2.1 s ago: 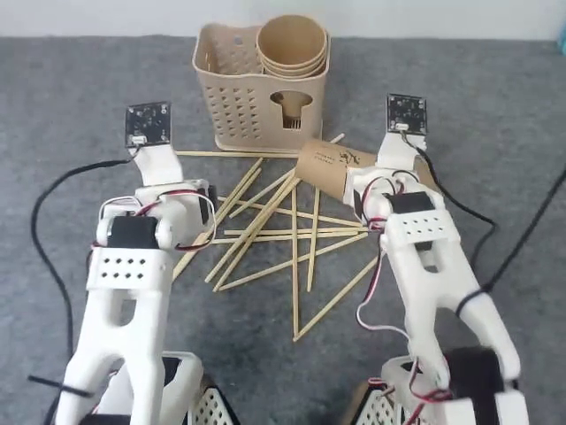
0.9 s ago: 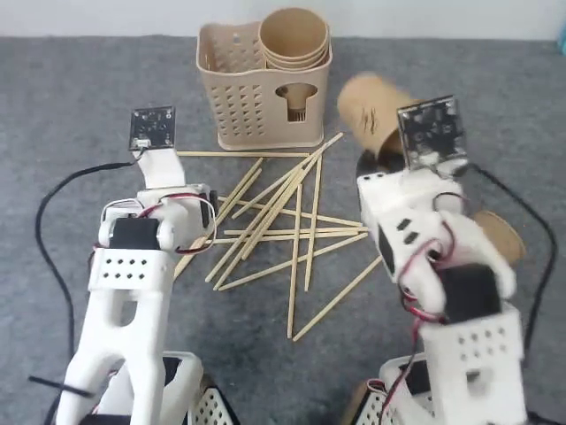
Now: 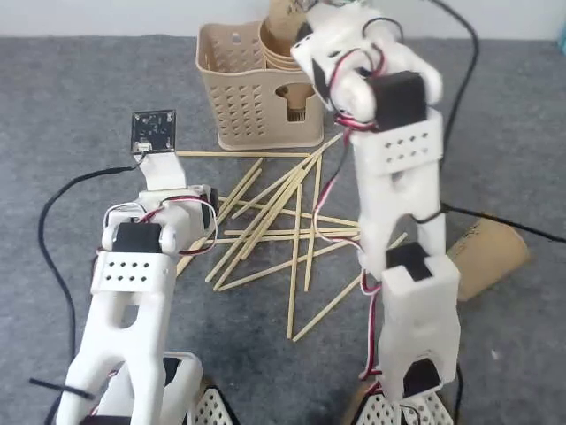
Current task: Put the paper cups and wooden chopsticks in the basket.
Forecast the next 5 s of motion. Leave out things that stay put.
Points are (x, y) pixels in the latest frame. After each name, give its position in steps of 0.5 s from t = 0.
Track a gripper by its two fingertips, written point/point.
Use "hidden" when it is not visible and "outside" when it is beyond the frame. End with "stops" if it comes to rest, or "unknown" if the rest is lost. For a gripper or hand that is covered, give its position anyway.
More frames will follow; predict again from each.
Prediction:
brown paper cup: (293, 19) (293, 24) (293, 35) stops
brown paper cup: (485, 257) (485, 257) (485, 257) (478, 255) (478, 255) (473, 255) (465, 256) (454, 262) (456, 205) (427, 170) (386, 179)
left gripper: (174, 205)/(203, 205) (174, 205)/(203, 205) (174, 205)/(203, 205) (192, 213)/(221, 215) (197, 216)/(226, 219) (190, 215)/(221, 216) (190, 215)/(222, 216) (189, 211)/(233, 211) (189, 211)/(233, 211) (184, 210)/(230, 210) (198, 206)/(248, 207)
right gripper: (304, 27)/(314, 20) (301, 34)/(311, 25) (301, 19)/(322, 9) (467, 51)/(520, 49) (513, 208)/(547, 219) (496, 227)/(521, 243) (483, 227)/(501, 243) (478, 232)/(489, 242) (472, 177)/(482, 183) (442, 137)/(454, 135) (443, 157)/(457, 156)

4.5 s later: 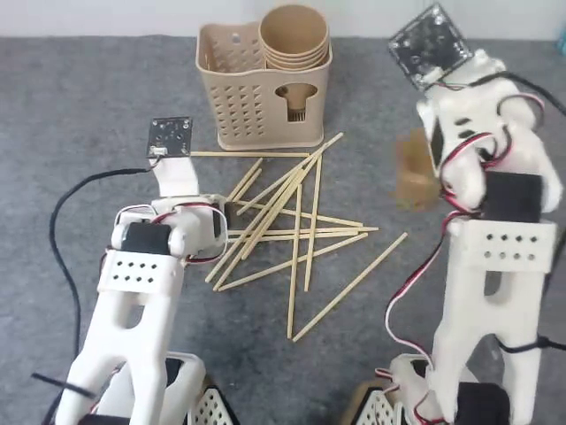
brown paper cup: (427, 170) (386, 179) (354, 187) (355, 186) (357, 176) (343, 129) (329, 82) (256, 22) (267, 12) (285, 20) hidden
left gripper: (184, 210)/(230, 210) (198, 206)/(248, 207) (222, 198)/(275, 200) (280, 176)/(326, 182) (316, 177)/(342, 182) (306, 140)/(329, 143) (296, 103)/(315, 105) (263, 36)/(278, 37) (285, 16)/(299, 17) (303, 16)/(317, 17) (300, 6)/(333, 4)
right gripper: (442, 137)/(454, 135) (443, 157)/(457, 156) (444, 190)/(460, 188) (442, 254)/(462, 254) stops

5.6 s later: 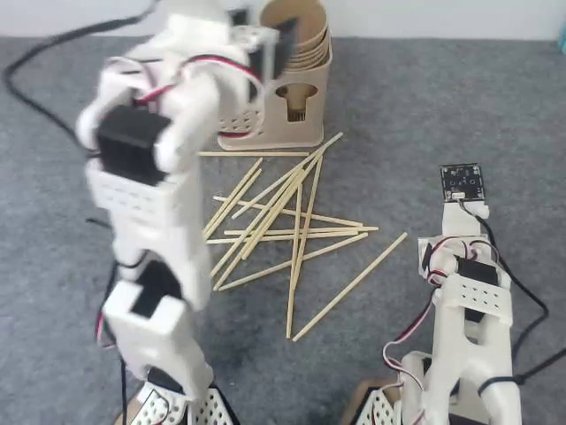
wooden chopstick: (252, 225) (252, 225) (252, 225) (252, 226) (254, 230) (262, 209) (273, 171) (285, 133) hidden hidden hidden
wooden chopstick: (282, 204) (282, 204) (282, 204) (281, 204) (275, 204) (280, 179) (292, 138) (304, 97) hidden hidden hidden
wooden chopstick: (259, 230) (259, 230) (259, 230) (259, 231) (257, 234) (259, 244) (262, 258) (265, 273) stops
left gripper: (241, 12)/(293, 20) (215, 141)/(262, 145) (231, 203)/(261, 211) (249, 217)/(270, 225) (257, 218)/(269, 222) (265, 198)/(273, 202) (273, 166)/(281, 169) (281, 133)/(289, 137) (261, 82)/(270, 84) (235, 27)/(244, 27) (222, 8)/(237, 6)

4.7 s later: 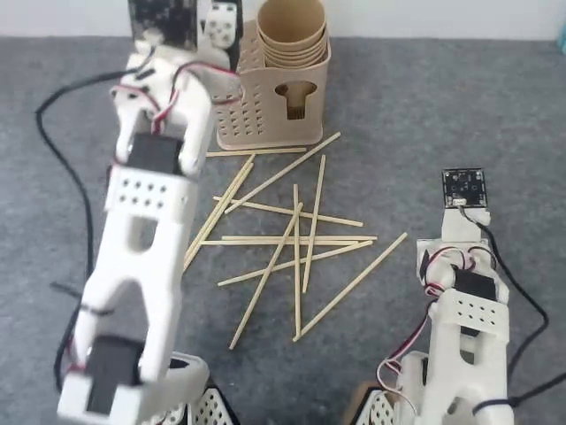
wooden chopstick: hidden hidden (228, 11) (314, 11) (354, 73) stops
left gripper: (224, 4)/(233, 4) (221, 11)/(240, 8) (218, 18)/(246, 11) (176, 42)/(225, 40) (135, 95)/(189, 91) (168, 186)/(212, 189) (190, 197)/(227, 201) (203, 205)/(235, 209) (201, 205)/(232, 218) (202, 208)/(225, 224) (205, 210)/(213, 218)
right gripper: (440, 259)/(458, 260) (440, 260)/(458, 261) (440, 260)/(458, 261) (425, 247)/(446, 249) (426, 239)/(447, 243) (436, 199)/(458, 206) (428, 214)/(450, 220) (424, 223)/(446, 229) stops

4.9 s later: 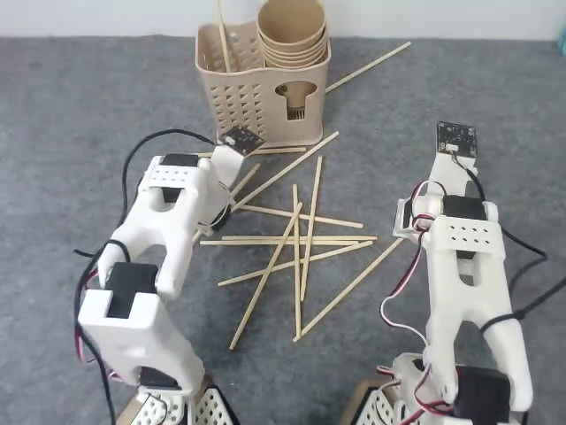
wooden chopstick: (209, 220) (198, 208) (232, 121) (210, 22) (222, 26) (223, 47) (221, 62) (221, 68) stops
left gripper: (206, 213)/(215, 222) (201, 197)/(208, 203) (223, 123)/(231, 129) (206, 2)/(216, 3) (218, 4)/(227, 4) (210, 4)/(235, 2) (187, 62)/(230, 59) (170, 155)/(221, 155) (179, 205)/(226, 207) (184, 209)/(231, 212) (182, 207)/(229, 211)
right gripper: (420, 225)/(442, 229) (420, 225)/(442, 229) (419, 225)/(441, 229) (418, 226)/(440, 230) (418, 226)/(440, 230) (418, 225)/(440, 230) (416, 226)/(437, 230) (410, 230)/(431, 234) (398, 236)/(420, 242) (391, 236)/(413, 244) (394, 234)/(415, 244)

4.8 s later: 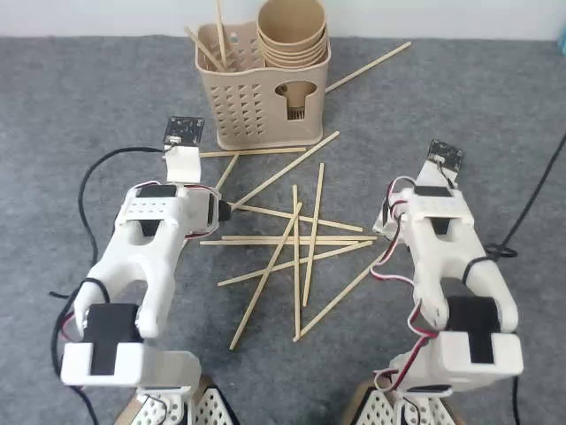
wooden chopstick: (200, 216) (200, 216) (200, 216) (200, 216) (198, 216) (189, 210) (177, 188) (172, 159) (167, 130) (173, 89) (196, 46)
wooden chopstick: (350, 287) (355, 289) (359, 292) (363, 294) (363, 294) (363, 294) (361, 294) (356, 292) (357, 294) (368, 283) (375, 261)
left gripper: (183, 209)/(229, 212) (181, 205)/(228, 208) (180, 201)/(227, 203) (183, 198)/(226, 202) (197, 202)/(222, 210) (190, 199)/(199, 203) (179, 173)/(189, 177) (172, 146)/(181, 150) (165, 120)/(174, 123) (169, 79)/(179, 81) (192, 29)/(202, 29)
right gripper: (393, 235)/(414, 244) (395, 234)/(417, 242) (398, 233)/(420, 241) (400, 232)/(422, 239) (396, 231)/(418, 239) (386, 234)/(408, 243) (375, 238)/(394, 246) (371, 240)/(383, 246) (372, 242)/(381, 246) (382, 237)/(391, 241) (387, 228)/(396, 232)

